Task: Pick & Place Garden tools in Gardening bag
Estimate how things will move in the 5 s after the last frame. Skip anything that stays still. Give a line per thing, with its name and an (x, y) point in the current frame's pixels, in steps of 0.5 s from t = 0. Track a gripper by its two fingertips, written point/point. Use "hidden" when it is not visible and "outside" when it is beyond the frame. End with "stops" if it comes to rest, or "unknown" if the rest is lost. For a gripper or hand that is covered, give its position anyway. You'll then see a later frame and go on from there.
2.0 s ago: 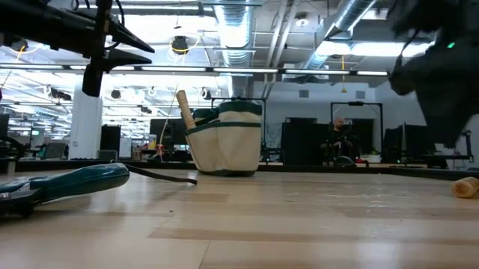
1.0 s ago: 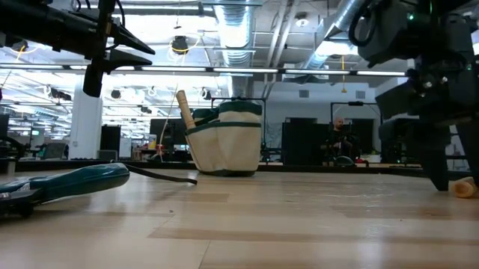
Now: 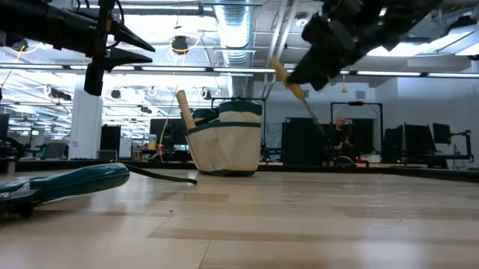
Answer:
wooden-handled trowel: (300, 98) (280, 88) (260, 79) (251, 81) (259, 99) (263, 110) (262, 113) (256, 115) (244, 112) (240, 112) (271, 126)
beige and green gardening bag: (225, 139) (225, 139) (225, 139) (225, 139) (225, 139) (225, 139) (225, 139) (222, 139) (214, 138) (208, 137) (210, 136)
wooden-handled garden tool: (192, 129) (192, 129) (192, 129) (192, 129) (192, 129) (192, 129) (192, 129) (189, 129) (183, 129) stops
robot's left gripper: (152, 58)/(154, 50) (150, 55)/(152, 47) (147, 54)/(149, 46) (149, 67)/(151, 62) (174, 90)/(174, 90) (194, 108)/(194, 108) (150, 135)/(150, 135) (172, 140)/(172, 140) (182, 121)/(182, 121) (183, 118)/(183, 118) (189, 114)/(189, 114)
robot's right gripper: (285, 82)/(285, 84) (272, 63)/(271, 65) (253, 59)/(251, 61) (255, 47)/(254, 49) (250, 80)/(249, 82) (256, 89)/(255, 92) (254, 93)/(254, 95) (248, 95)/(247, 98) (233, 92)/(232, 95) (225, 92)/(225, 96) (275, 96)/(276, 96)

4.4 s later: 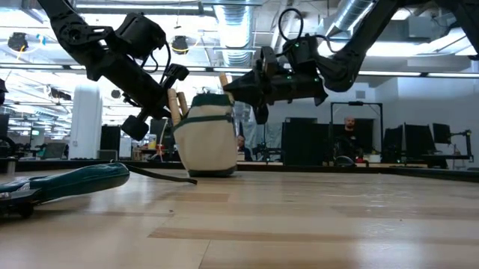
wooden-handled trowel: (234, 109) (265, 123) (295, 138) (320, 151) (338, 161) (355, 172) (365, 178) (365, 178) (367, 178) (327, 152) (279, 90)
beige and green gardening bag: (207, 137) (209, 136) (211, 136) (214, 136) (217, 136) (220, 135) stops
wooden-handled garden tool: (179, 129) (181, 128) (182, 127) (184, 126) (186, 125) stops
wooden-handled garden tool: (189, 129) (192, 127) (196, 126) (199, 125) (202, 124) stops
robot's left gripper: (182, 119)/(182, 119) (188, 114)/(188, 114) (193, 115)/(193, 115) (193, 115)/(193, 115) (197, 113)/(197, 113) (202, 111)/(202, 111) (206, 106)/(206, 106) (192, 84)/(192, 84) (183, 79)/(184, 79) stops
robot's right gripper: (223, 89)/(223, 92) (266, 91)/(267, 93) (281, 118)/(281, 115) (320, 155)/(317, 154) (364, 176)/(357, 175) (382, 174)/(358, 172) (348, 157)/(373, 158) (350, 167)/(380, 167) (356, 186)/(379, 187) (332, 168)/(336, 169) (269, 81)/(271, 82)

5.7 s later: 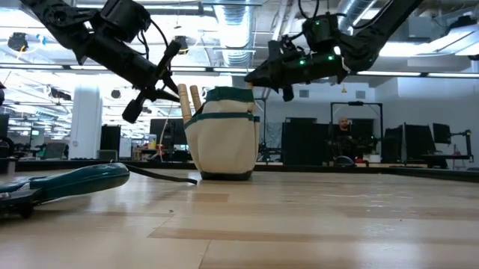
wooden-handled trowel: (248, 84) (252, 84) (262, 79) (250, 94) (247, 98) (247, 100) (248, 101) (249, 103) (249, 115) (247, 138) (243, 169)
robot's left gripper: (190, 103)/(190, 103) (193, 113)/(193, 113) (194, 113)/(194, 113) (195, 112)/(195, 112) (195, 112)/(195, 111) (195, 111)/(195, 111) (195, 111)/(195, 111) (196, 110)/(196, 110) (196, 109)/(196, 109) (197, 108)/(197, 108) (194, 94)/(194, 94)
robot's right gripper: (244, 78)/(245, 80) (249, 79)/(250, 82) (257, 78)/(259, 80) (243, 85)/(245, 87) (242, 88)/(243, 90) (242, 95)/(243, 97) (239, 97)/(240, 99) (238, 91)/(240, 98) (241, 96)/(243, 103) (243, 105)/(244, 111) (254, 69)/(257, 74)

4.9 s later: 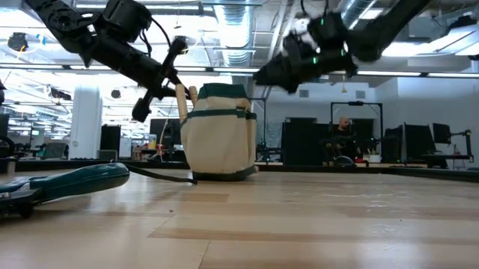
robot's left gripper: (195, 99)/(195, 99) (191, 83)/(191, 83) (191, 83)/(191, 83) (192, 83)/(192, 83) (192, 82)/(192, 82) (191, 83)/(191, 83) (187, 86)/(190, 82) (202, 125)/(209, 120) (217, 133)/(222, 126) (220, 149)/(224, 145) (229, 165)/(233, 162)
robot's right gripper: (252, 76)/(254, 82) (243, 89)/(244, 91) (244, 139)/(243, 141) (251, 159)/(249, 159) (255, 166)/(250, 166) (257, 144)/(255, 144) (268, 89)/(267, 90) (278, 60)/(278, 62) (279, 61)/(280, 64) (285, 63)/(286, 66) (300, 65)/(300, 69)

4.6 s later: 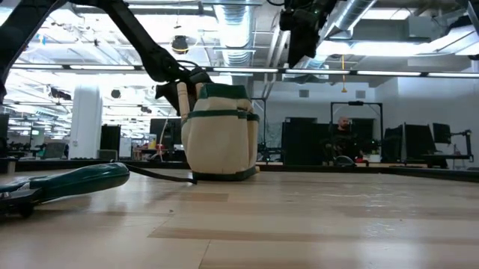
wooden-handled trowel: (243, 169) hidden hidden hidden hidden hidden hidden hidden hidden (222, 47) (226, 14)
beige and green gardening bag: (220, 133) (224, 133) (228, 132) stops
robot's left gripper: (222, 150)/(226, 145) (230, 169)/(233, 166) (224, 171)/(224, 171) (225, 133)/(226, 133) (225, 143)/(227, 140) (224, 158)/(226, 157) (225, 171)/(225, 171) (224, 171)/(224, 171) (220, 121)/(220, 121) (220, 47)/(221, 47) (227, 13)/(229, 12)
robot's right gripper: (288, 64)/(289, 68) (301, 64)/(301, 69) (301, 60)/(300, 65) (298, 36)/(297, 41) (296, 36)/(297, 41) (288, 33)/(290, 39) (288, 33)/(290, 39) (288, 33)/(290, 38) (282, 30)/(283, 34) (275, 18)/(276, 28) outside

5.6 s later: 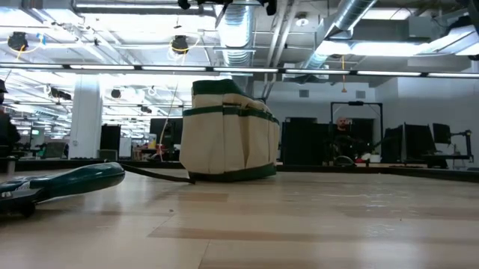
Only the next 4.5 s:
wooden-handled trowel: (228, 2) (248, 2) (268, 1) (274, 30) (271, 88) (270, 97) (268, 109) hidden hidden hidden
beige and green gardening bag: (230, 132) (230, 132) (230, 132) (230, 132) (230, 132) (229, 132) (237, 129) (260, 130) (273, 136) (272, 135)
wooden-handled garden tool: hidden hidden hidden hidden hidden hidden hidden (226, 121) (237, 128) (236, 127)
wooden-handled garden tool: hidden hidden hidden hidden hidden hidden hidden (234, 120) (244, 126) (244, 126)
robot's left gripper: (228, 2)/(229, 1) (234, 2)/(235, 1) (232, 1)/outside (220, 4)/outside outside stops
robot's right gripper: outside outside outside (270, 14)/(272, 16) (260, 58)/(260, 60) (257, 67)/(257, 70) (254, 93)/(254, 96) (258, 108)/(258, 109) (258, 110)/(258, 111) (265, 100)/(263, 106)

